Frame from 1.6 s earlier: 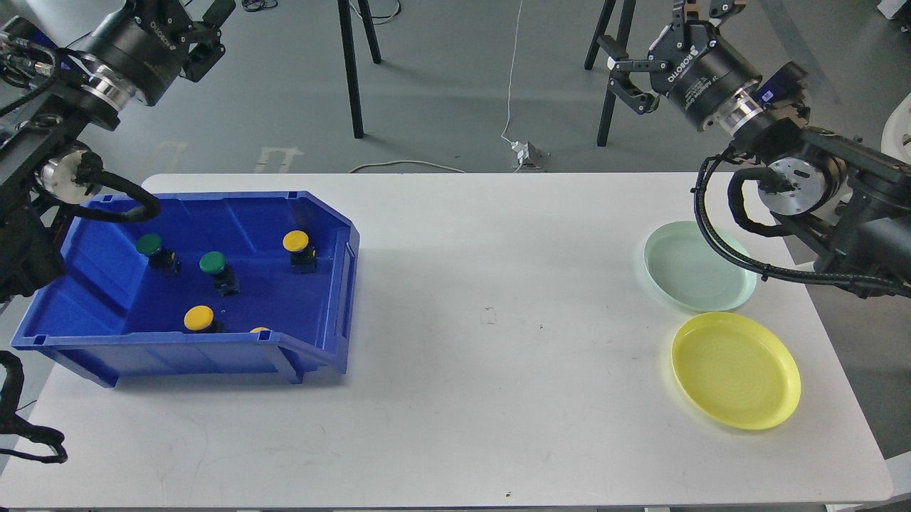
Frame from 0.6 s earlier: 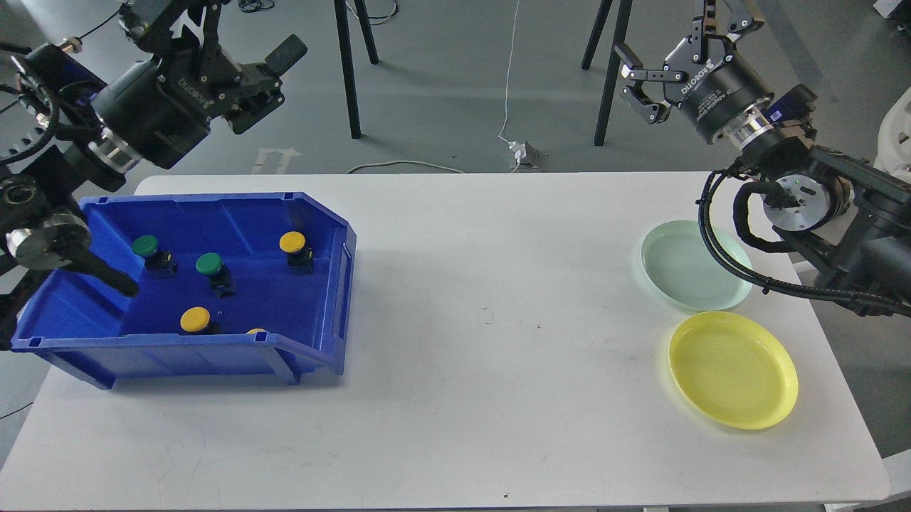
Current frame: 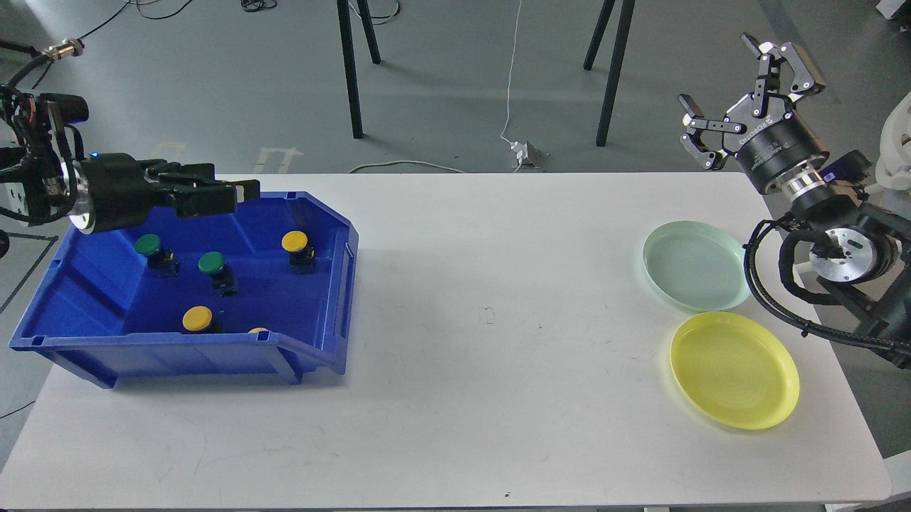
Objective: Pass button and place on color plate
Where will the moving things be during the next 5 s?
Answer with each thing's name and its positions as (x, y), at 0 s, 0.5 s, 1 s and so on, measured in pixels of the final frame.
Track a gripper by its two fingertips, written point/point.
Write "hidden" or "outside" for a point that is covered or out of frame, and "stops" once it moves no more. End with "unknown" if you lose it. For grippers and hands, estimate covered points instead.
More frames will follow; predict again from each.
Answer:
green push button: (218, 273) (218, 273) (218, 273) (218, 273) (218, 273) (219, 273) (220, 273) (219, 267) (215, 231) (308, 121) (395, 45)
robot's left gripper: (250, 185)/(208, 175) (244, 247)/(200, 239) (240, 261)/(195, 258) (232, 277)/(185, 275) (234, 269)/(187, 268) (235, 271)/(200, 271) (230, 270)/(208, 269) (223, 266)/(213, 266) (193, 239)/(183, 238) (208, 74)/(204, 79) (379, 46)/(382, 58)
robot's right gripper: (745, 37)/(686, 93) (750, 39)/(690, 95) (746, 41)/(687, 96) (744, 43)/(685, 98) (743, 48)/(685, 102) (744, 48)/(685, 103) (740, 57)/(682, 110) (739, 58)/(681, 112) (739, 58)/(682, 112) (705, 32)/(652, 92) (539, 19)/(501, 95)

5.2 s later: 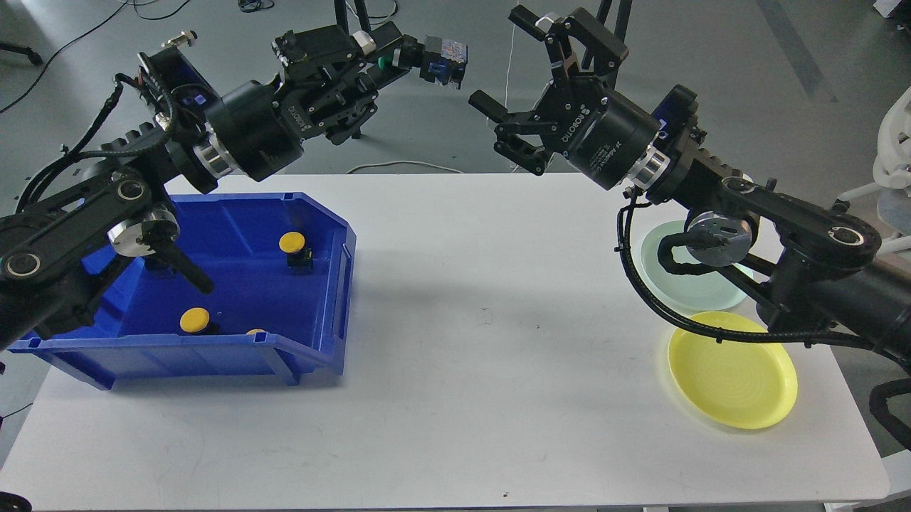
green push button: (424, 60) (436, 68) (430, 77) (433, 74) (512, 59) (653, 61) (687, 156) (716, 246) (711, 246) stops
robot's left gripper: (401, 53)/(404, 65) (416, 61)/(419, 73) (409, 67)/(412, 80) (405, 68)/(412, 96) (396, 66)/(409, 115) (390, 75)/(404, 123) (405, 83)/(418, 130) (403, 89)/(416, 136) (403, 90)/(416, 138) (396, 90)/(409, 138) (167, 20)/(182, 73)
robot's right gripper: (501, 21)/(466, 97) (452, 44)/(431, 105) (441, 61)/(435, 78) (442, 56)/(439, 64) (448, 47)/(445, 56) (681, 71)/(676, 78) (753, 243)/(751, 249) (728, 240)/(725, 254) (727, 234)/(722, 260) (726, 211)/(713, 248) (777, 57)/(708, 104)

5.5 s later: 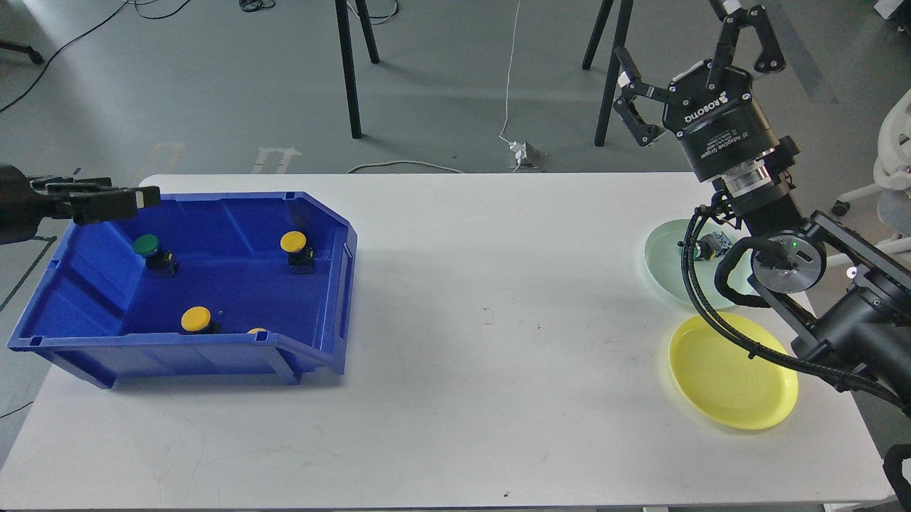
yellow push button: (298, 252) (298, 252) (298, 252) (298, 252) (298, 252) (298, 252) (295, 257) (291, 268) stops
blue plastic bin: (194, 287) (194, 287) (194, 287) (194, 287) (194, 287) (194, 287) (193, 294) (191, 307) stops
yellow push button: (201, 324) (201, 324) (201, 324) (201, 324) (201, 324) (201, 324) (200, 333) (198, 349) stops
robot's left gripper: (149, 193)/(104, 191) (181, 274)/(136, 258) (214, 281)/(171, 272) (234, 298)/(193, 290) (225, 308)/(183, 302) (220, 314)/(177, 308) (223, 326)/(182, 320) (223, 324)/(182, 317) (223, 322)/(183, 316) (238, 298)/(200, 294) (288, 283)/(252, 279)
robot's right gripper: outside/(624, 46) (709, 13)/(632, 68) (712, 19)/(636, 73) (716, 22)/(640, 76) (713, 25)/(638, 79) stops

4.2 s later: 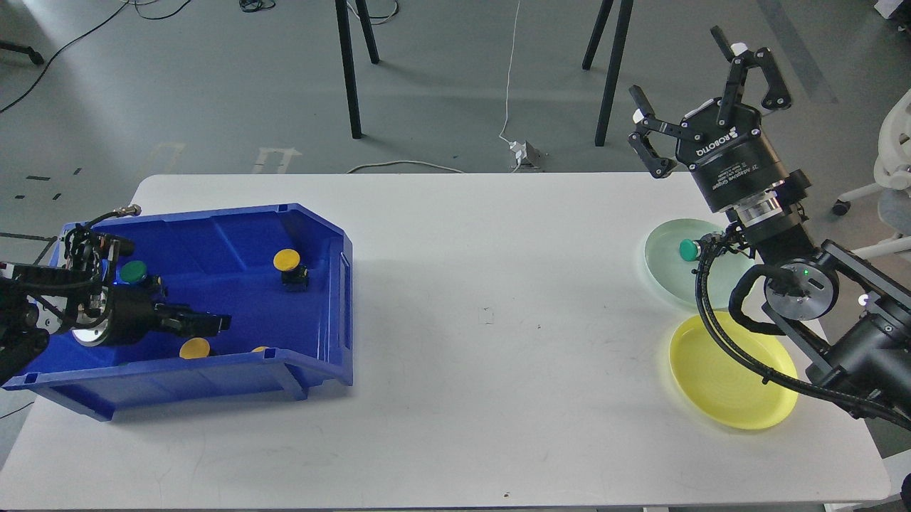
robot's left gripper: (223, 322)/(183, 315) (270, 284)/(233, 281) (293, 284)/(257, 281) (307, 275)/(271, 273) (315, 273)/(280, 271) (314, 275)/(279, 274) (319, 263)/(283, 263) stops

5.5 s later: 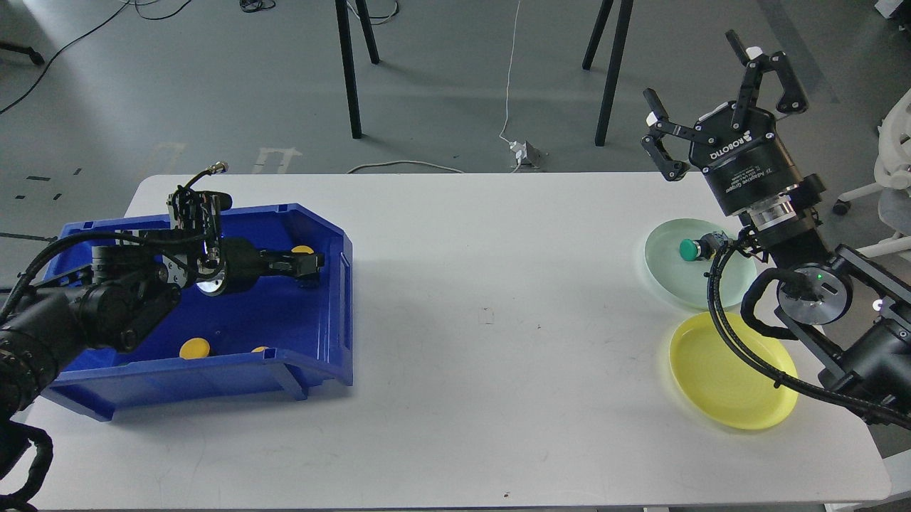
yellow push button: (306, 267) (306, 267) (306, 267) (306, 267) (306, 266) (280, 256) (260, 245) (302, 162) (459, 96) (510, 121) (509, 121)
robot's left gripper: (317, 262)/(292, 262) (314, 262)/(293, 262) (310, 263)/(292, 263) (309, 261)/(294, 261) (306, 262)/(292, 262) (283, 252)/(269, 252) (259, 244)/(245, 243) (266, 147)/(260, 157) (464, 76)/(469, 98) (487, 108)/(490, 129) (488, 109)/(491, 129)
robot's right gripper: (728, 35)/(652, 87) (730, 34)/(653, 86) (729, 38)/(653, 89) (729, 37)/(653, 89) (733, 34)/(656, 86) (734, 34)/(657, 86) (736, 33)/(659, 86) (685, 47)/(623, 108) (693, 55)/(643, 118) (640, 76)/(594, 139) (542, 86)/(509, 142)

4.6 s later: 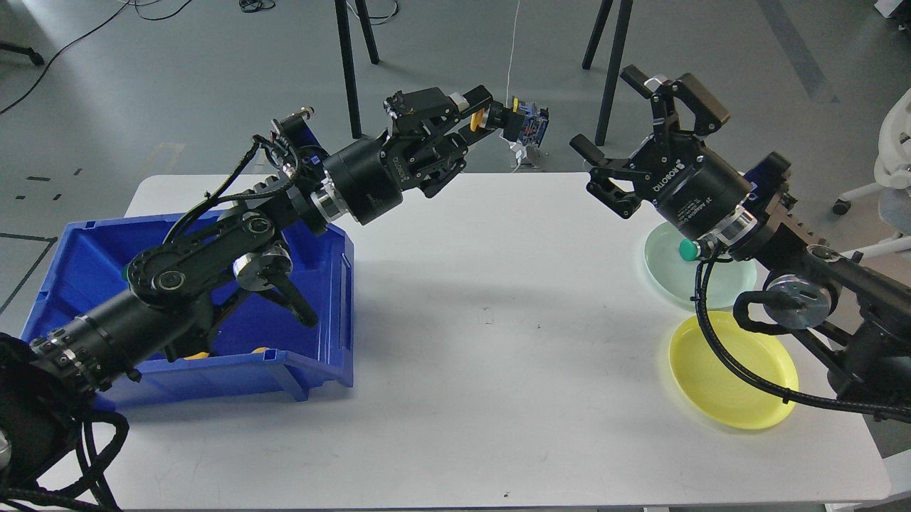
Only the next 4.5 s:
yellow push button: (510, 121) (509, 122) (508, 122) (512, 112) (619, 142) (724, 317) (747, 364) stops
robot's left gripper: (488, 109)/(491, 129) (488, 109)/(491, 129) (487, 107)/(491, 128) (474, 95)/(484, 150) (473, 93)/(484, 148) (472, 93)/(483, 148) (473, 92)/(484, 148) (473, 93)/(483, 148) (472, 92)/(483, 148) outside/(271, 43)
robot's right gripper: (618, 73)/(573, 135) (539, 88)/(508, 140) (516, 115)/(515, 117) (519, 109)/(519, 110) (637, 146)/(637, 147) (735, 318)/(734, 319) (756, 360)/(754, 371) (752, 352)/(745, 383) (750, 323)/(734, 371) (731, 23)/(671, 81)

